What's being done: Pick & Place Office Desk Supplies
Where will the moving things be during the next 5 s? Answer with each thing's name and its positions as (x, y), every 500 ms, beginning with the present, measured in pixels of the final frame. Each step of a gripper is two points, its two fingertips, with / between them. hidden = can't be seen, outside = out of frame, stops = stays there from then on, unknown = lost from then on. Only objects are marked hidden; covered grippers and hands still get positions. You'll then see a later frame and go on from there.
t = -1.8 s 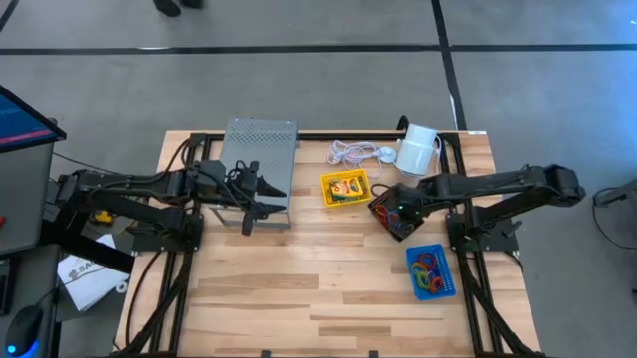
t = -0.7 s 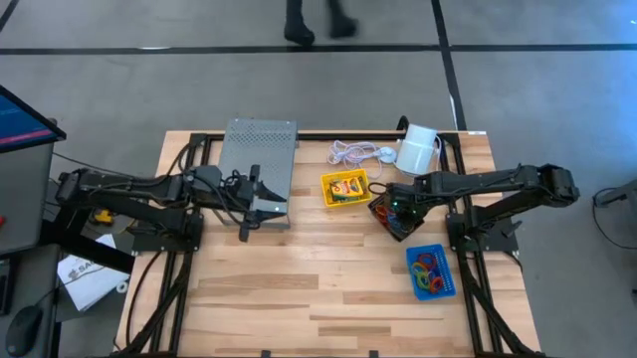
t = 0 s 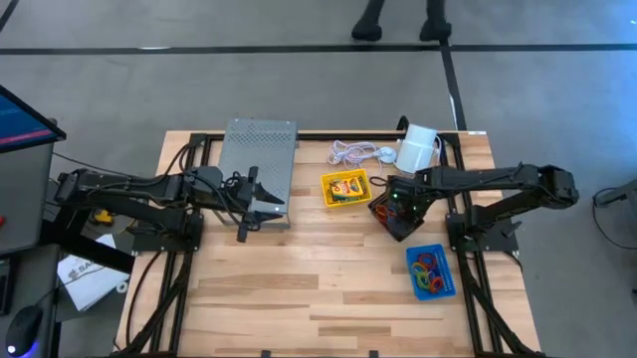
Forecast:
black basket with rubber bands: (395, 214) (395, 214) (395, 214) (395, 214) (395, 214) (395, 214) (395, 214) (395, 214) (396, 215) (381, 225) (365, 240)
robot's left gripper: (285, 203)/(283, 216) (285, 203)/(283, 215) (285, 204)/(283, 216) (278, 197)/(276, 209) (274, 195)/(272, 208) (274, 198)/(272, 210) (273, 199)/(271, 212) (273, 200)/(271, 213) (273, 200)/(271, 213) (273, 200)/(271, 213) (285, 215)/(281, 227)
robot's right gripper: (400, 225)/(408, 216) (399, 225)/(405, 218) (386, 224)/(391, 217) (385, 226)/(389, 220) (388, 240)/(391, 233) (385, 239)/(390, 228) (383, 232)/(388, 222) (383, 230)/(389, 221) (383, 233)/(387, 226) (379, 242)/(379, 242) (362, 262)/(362, 262)

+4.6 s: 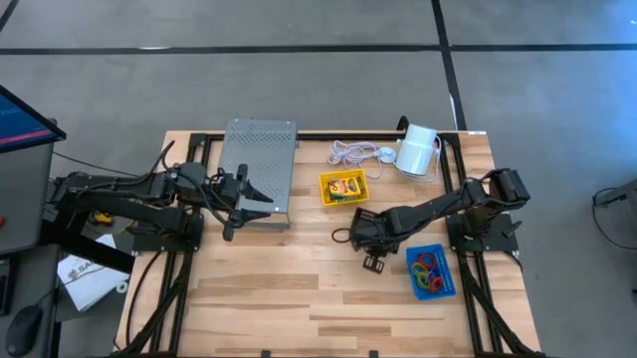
black basket with rubber bands: (376, 229) (361, 244) (348, 254) (345, 257) (345, 259) (345, 259) (345, 259) (345, 259) (344, 257) (342, 254) (331, 241)
robot's left gripper: (274, 201)/(272, 214) (288, 217)/(285, 229) (290, 216)/(287, 228) (290, 216)/(287, 228) (287, 228)/(282, 240) (297, 254)/(290, 265) (312, 258)/(303, 264) (325, 259)/(316, 263) (326, 262)/(317, 265) (325, 266)/(318, 268) (321, 263)/(321, 263)
robot's right gripper: (375, 249)/(375, 248) (361, 265)/(361, 265) (348, 275)/(348, 275) (347, 285)/(348, 276) (337, 287)/(339, 273) (344, 275)/(344, 262) (380, 240)/(383, 226) (388, 240)/(391, 227) stops

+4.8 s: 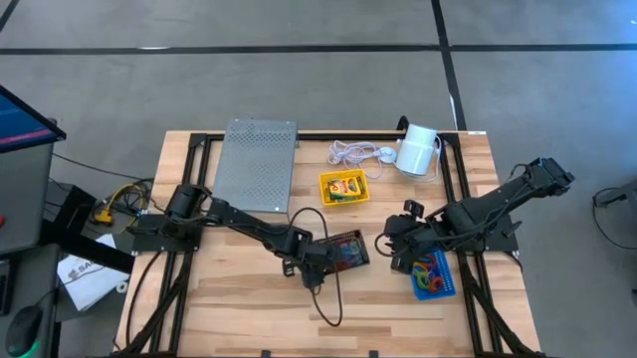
black basket with rubber bands: (341, 253) (320, 228) (293, 203) (256, 180) (258, 170) (246, 134) (242, 141) (251, 138) (255, 134) (253, 129) (254, 126)
robot's left gripper: (322, 267)/(322, 267) (317, 259)/(316, 259) (277, 224)/(277, 224) (235, 207)/(235, 207) (236, 191)/(236, 191) (249, 161)/(249, 161) (253, 163)/(253, 163) (275, 144)/(275, 144) (277, 134)/(277, 134) (276, 129)/(276, 129) (277, 127)/(277, 127)
robot's right gripper: (386, 244)/(389, 232) (387, 243)/(390, 232) (385, 242)/(387, 230) (377, 235)/(381, 224) (360, 233)/(365, 222) (354, 236)/(357, 225) (352, 230)/(356, 220) (353, 211)/(357, 201) (359, 216)/(363, 205) stops

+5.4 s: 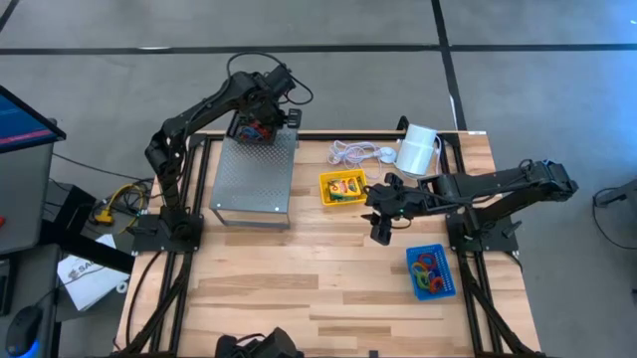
robot's left gripper: (278, 129)/(279, 129) (284, 133)/(289, 133) (285, 134)/(290, 134) (284, 133)/(293, 133) (282, 125)/(292, 125) (281, 122)/(287, 130) (311, 174)/(311, 186) (301, 162)/(303, 173) (270, 166)/(271, 174) (266, 171)/(267, 179) (267, 174)/(268, 182)
robot's right gripper: (362, 216)/(365, 205) (363, 221)/(365, 210) (363, 221)/(366, 210) (363, 221)/(366, 210) (363, 221)/(366, 210) (369, 222)/(371, 210) (375, 224)/(377, 213) (360, 206)/(361, 194) (351, 200)/(352, 190) (365, 201)/(366, 191) (361, 202)/(362, 192)

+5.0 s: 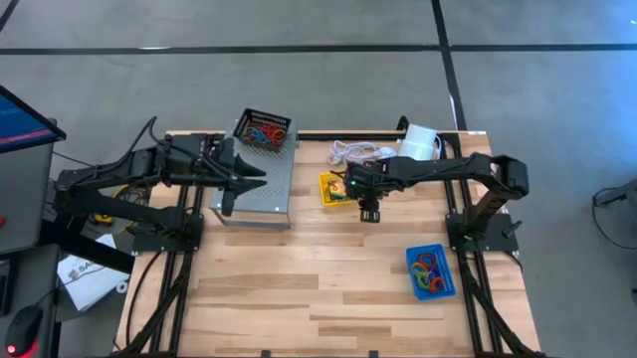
yellow basket with stationery: (343, 187) (343, 187) (349, 191) (348, 207) (343, 230) (338, 252) (335, 258) (328, 265) stops
robot's left gripper: (267, 174)/(268, 182) (268, 176)/(268, 184) (268, 179)/(268, 187) (272, 181)/(272, 189) (283, 190)/(283, 197) (285, 197)/(285, 204) (285, 201)/(285, 208) (283, 206)/(282, 213) (275, 238)/(270, 245) (288, 262)/(283, 269) (300, 254)/(296, 260)
robot's right gripper: (361, 202)/(362, 192) (359, 203)/(360, 193) (365, 209)/(365, 205) (360, 221)/(360, 221) (355, 251)/(355, 251) (349, 273)/(349, 273) (349, 277)/(349, 277) (345, 287)/(344, 281) (341, 296)/(339, 281) (342, 265)/(343, 251) (399, 244)/(398, 233)

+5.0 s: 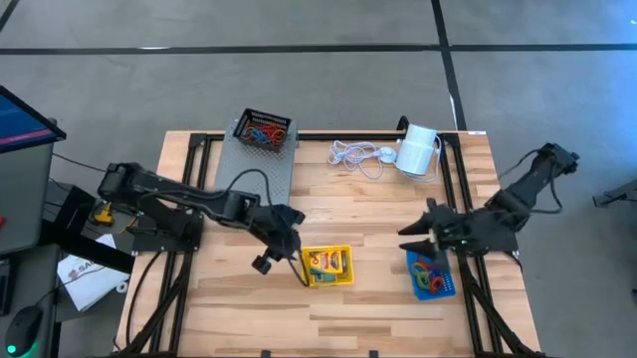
yellow basket with stationery: (326, 266) (326, 266) (326, 264) (325, 262) (324, 259) (324, 262) (319, 254) (312, 229) (302, 211) (275, 194) (263, 191)
robot's left gripper: (300, 254)/(296, 260) (302, 262)/(293, 269) (306, 261)/(296, 267) (308, 264)/(299, 269) (306, 269)/(304, 270) (304, 271)/(303, 271) (306, 276)/(306, 276) (299, 253)/(299, 253) (300, 233)/(300, 233) (286, 214)/(286, 214) (281, 198)/(281, 198)
robot's right gripper: (399, 244)/(398, 233) (400, 250)/(397, 238) (387, 262)/(385, 251) (386, 264)/(384, 253) (387, 266)/(385, 256) (392, 273)/(389, 263) (392, 273)/(389, 263) (392, 273)/(389, 263) (397, 280)/(393, 269) (405, 290)/(400, 280) (413, 302)/(407, 291)

